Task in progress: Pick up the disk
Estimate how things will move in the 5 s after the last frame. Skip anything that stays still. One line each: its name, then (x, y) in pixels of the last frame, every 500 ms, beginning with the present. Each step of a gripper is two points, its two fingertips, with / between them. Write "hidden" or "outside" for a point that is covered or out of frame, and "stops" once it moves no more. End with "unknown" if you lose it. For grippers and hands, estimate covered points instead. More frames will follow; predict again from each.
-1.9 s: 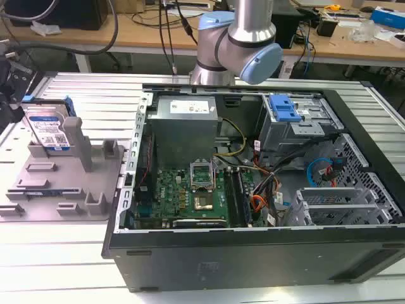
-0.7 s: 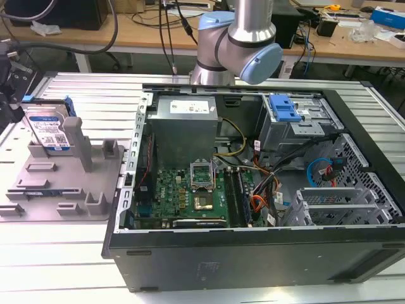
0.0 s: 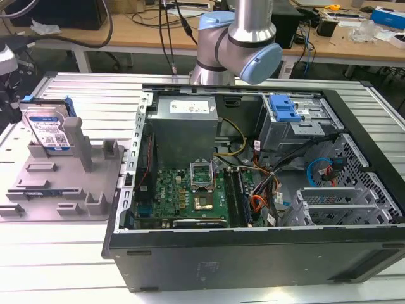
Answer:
gripper: (18, 121)/(0, 125) (18, 121)/(0, 122) (21, 120)/(0, 121) (27, 116)/(0, 124) (33, 113)/(0, 126) (32, 113)/(0, 129) (31, 113)/(1, 131) (28, 113)/(4, 133) stops

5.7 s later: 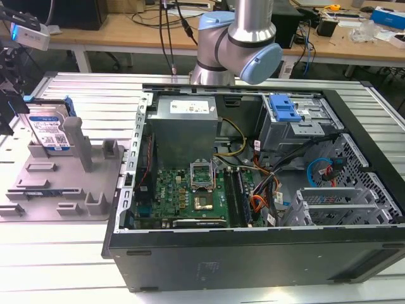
gripper: (24, 113)/(8, 134) (24, 110)/(8, 130) (23, 107)/(9, 126) (23, 104)/(9, 122) (22, 101)/(10, 118) (22, 98)/(10, 113) (21, 95)/(10, 109) (20, 92)/(11, 105) (21, 92)/(12, 104) (22, 93)/(14, 105) (24, 94)/(16, 106)

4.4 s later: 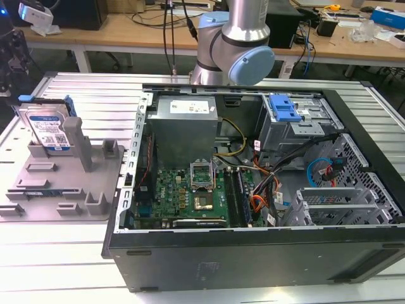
gripper: (22, 92)/(13, 105) (24, 94)/(15, 106) (25, 95)/(17, 108) (27, 96)/(19, 109) (28, 97)/(20, 109) (29, 98)/(21, 110) (30, 99)/(22, 111) (30, 101)/(23, 112) (31, 102)/(24, 113) stops

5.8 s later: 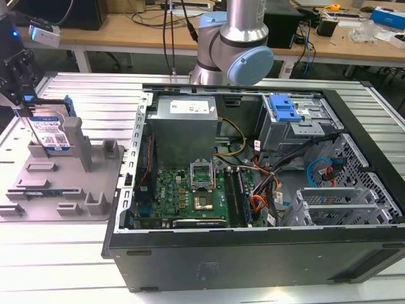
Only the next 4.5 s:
hard disk in blue caddy: (48, 126) (48, 126) (48, 126) (48, 126) (47, 124) (46, 120) (41, 107) (35, 92) (29, 77) (26, 68)

